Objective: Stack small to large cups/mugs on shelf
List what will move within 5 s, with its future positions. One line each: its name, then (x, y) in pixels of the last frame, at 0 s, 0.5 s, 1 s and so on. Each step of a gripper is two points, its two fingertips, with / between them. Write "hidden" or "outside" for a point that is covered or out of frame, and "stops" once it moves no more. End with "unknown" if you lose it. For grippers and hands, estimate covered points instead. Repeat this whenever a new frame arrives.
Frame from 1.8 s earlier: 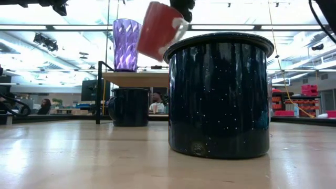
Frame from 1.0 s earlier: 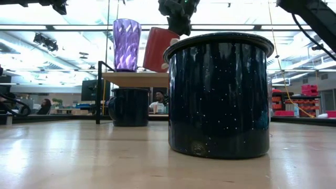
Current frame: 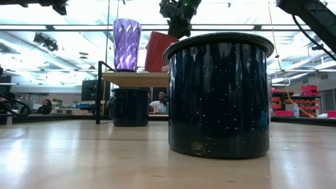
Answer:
robot's right gripper: (166, 45)/(167, 46) (169, 45)/(170, 46) (169, 45)/(170, 46) (168, 44)/(170, 46) (167, 44)/(168, 46) (163, 37)/(165, 40) (165, 6)/(166, 12) (162, 24)/(164, 27) (158, 41)/(161, 43) (175, 49)/(178, 48) (184, 35)/(186, 35)

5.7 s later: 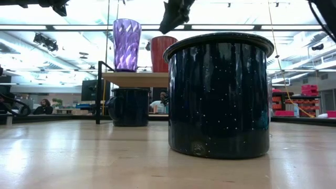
robot's right gripper: (159, 31)/(163, 34) (153, 36)/(156, 40) (157, 35)/(159, 39) (154, 31)/(156, 35) (158, 44)/(160, 46) (158, 43)/(158, 44) (156, 36)/(156, 37) (157, 38)/(158, 39) (157, 37)/(157, 40) (154, 31)/(156, 36) (153, 10)/(154, 17)

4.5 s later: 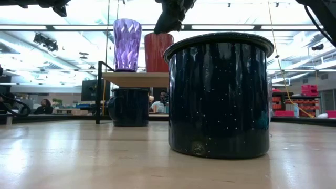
robot's right gripper: (154, 31)/(156, 36) (153, 10)/(154, 17) (138, 2)/(138, 12) (134, 55)/(134, 58) (113, 36)/(117, 41) (115, 79)/(118, 79) (136, 86)/(135, 86) (117, 80)/(123, 82) (112, 77)/(119, 79) (111, 92)/(120, 92) (114, 93)/(122, 94)

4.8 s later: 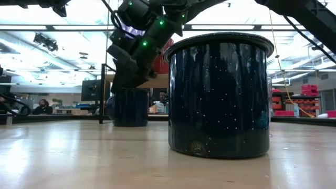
small dark blue enamel mug: (128, 107) (129, 107) (131, 107) (131, 107) (131, 107) (137, 107) (144, 107) (144, 107) (144, 107) (144, 107) (145, 100)
robot's right gripper: (114, 92)/(123, 94) (113, 94)/(121, 95) (139, 77)/(139, 78) (106, 64)/(112, 67) (94, 98)/(101, 96) (127, 109)/(132, 106) (153, 99)/(155, 96) (128, 83)/(133, 82) (127, 87)/(135, 86) (132, 99)/(138, 97) (136, 97)/(136, 97)

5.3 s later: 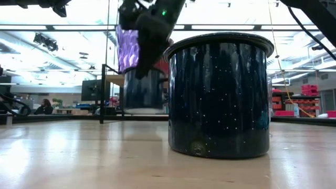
small dark blue enamel mug: (145, 90) (176, 63) (192, 50) hidden hidden hidden hidden hidden hidden hidden hidden
robot's right gripper: (140, 77)/(140, 77) (178, 43)/(177, 43) (198, 34)/(197, 34) (196, 49)/(196, 49) (197, 51)/(196, 51) (197, 53)/(197, 53) (198, 52)/(196, 53) (202, 53)/(198, 53) (193, 32)/(192, 34) (183, 44)/(184, 46) (177, 47)/(178, 49)

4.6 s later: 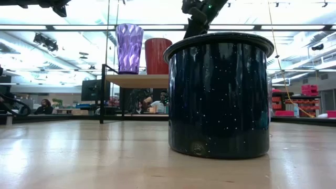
robot's right gripper: (182, 44)/(184, 46) (176, 49)/(177, 50) (177, 54)/(178, 55) (177, 54)/(179, 55) (176, 53)/(178, 53) (188, 49)/(189, 51) (188, 49)/(189, 52) (182, 57)/(183, 59) (178, 56)/(178, 58) (183, 41)/(184, 44) (176, 12)/(175, 20)

